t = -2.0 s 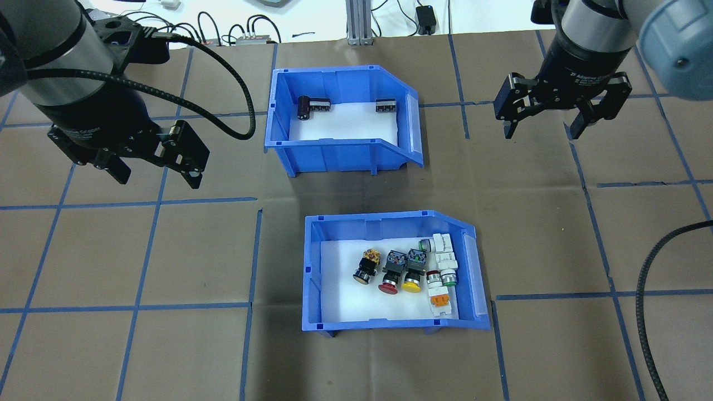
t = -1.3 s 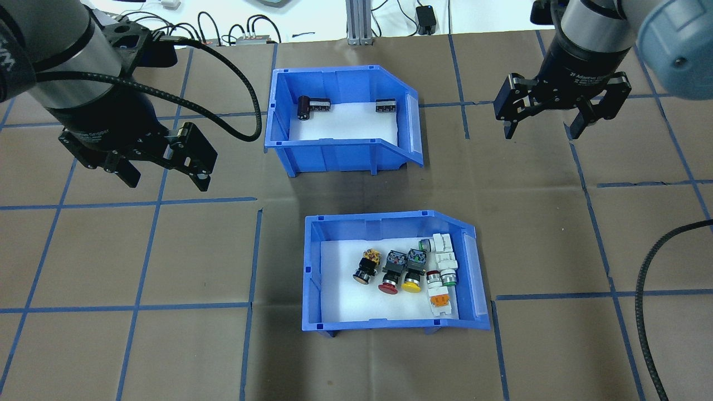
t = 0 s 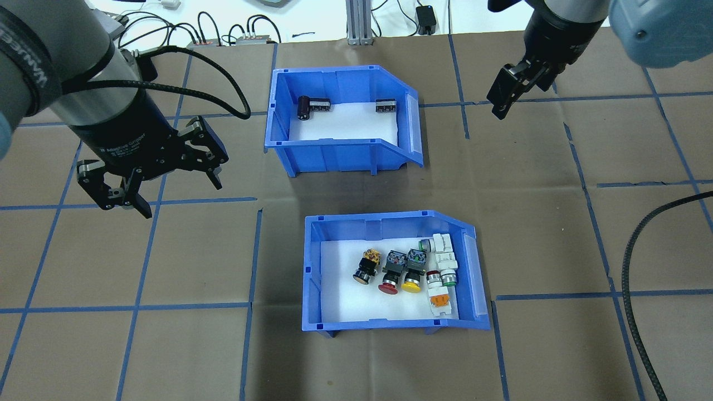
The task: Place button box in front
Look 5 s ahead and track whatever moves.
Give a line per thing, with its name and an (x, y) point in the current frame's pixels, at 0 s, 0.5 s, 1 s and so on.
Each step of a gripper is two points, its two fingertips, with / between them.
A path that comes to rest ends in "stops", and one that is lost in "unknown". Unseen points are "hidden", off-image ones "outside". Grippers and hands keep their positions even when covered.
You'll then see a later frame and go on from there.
blue bin with push buttons: (394, 272) (394, 272) (394, 272) (394, 272) (394, 272) (394, 272) (394, 272) (396, 267) (384, 253) (334, 211) (304, 159)
blue bin with black capacitors: (344, 120) (344, 120) (344, 120) (344, 120) (344, 120) (345, 119) (347, 115) (380, 89) (448, 65) (546, 71) (598, 110)
robot's left gripper: (151, 210)/(215, 184) (203, 247)/(246, 200) (271, 298)/(291, 245) (320, 324)/(326, 270) (353, 342)/(353, 288) (381, 347)/(379, 296) (383, 344)/(382, 308) (383, 326)/(383, 325) (380, 301)/(380, 301) (320, 259)/(320, 259) (285, 200)/(285, 200)
robot's right gripper: (499, 115)/(539, 89) (478, 99)/(501, 63) (396, 110)/(407, 73) (335, 150)/(340, 113) (320, 174)/(323, 140) (327, 162)/(328, 150) (331, 150)/(331, 149) (358, 120)/(358, 119) (438, 90)/(438, 89) (546, 102)/(546, 101) (604, 150)/(604, 149)

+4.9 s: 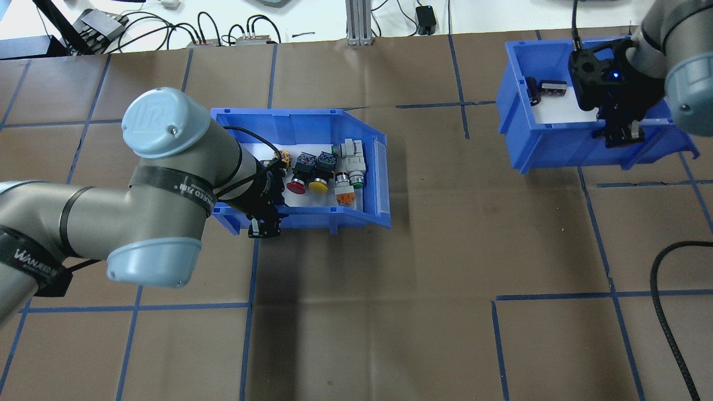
blue bin with push buttons: (300, 170) (323, 111) (367, 85) (384, 92) (378, 101) stops
blue bin with black capacitors: (594, 104) (613, 134) (617, 143) (616, 143) (615, 145) (603, 162) (575, 203) (544, 224) (509, 228) (468, 225) (433, 230)
robot's left gripper: (286, 214)/(286, 214) (306, 147)/(306, 147) (354, 119)/(354, 118) (372, 132)/(373, 112) (375, 123)/(374, 89) (348, 102)/(354, 63) (254, 94)/(297, 60) (187, 82)/(249, 73) (152, 76)/(214, 81) (153, 110)/(213, 114) (151, 117)/(210, 123)
robot's right gripper: (597, 139)/(597, 137) (627, 180)/(626, 179) (637, 185)/(637, 184) (637, 186)/(637, 184) (636, 187)/(636, 186) (634, 193)/(634, 192) (602, 250)/(601, 249) (554, 277)/(553, 275) (509, 275)/(509, 273) (458, 273)/(458, 272) (420, 282)/(420, 280)

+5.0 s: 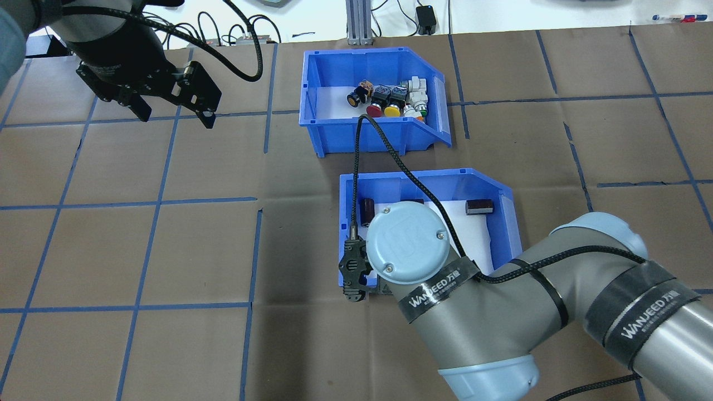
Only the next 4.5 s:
blue bin with black capacitors: (430, 231) (413, 241) (401, 247) stops
robot's right gripper: (417, 283)/(417, 281) (398, 291)/(398, 290) (388, 319)/(386, 269) (386, 315)/(385, 264) (413, 290)/(417, 237) (463, 220)/(486, 173) (497, 138)/(546, 114) (497, 95)/(554, 93) (494, 103)/(552, 101) (495, 104)/(553, 101)

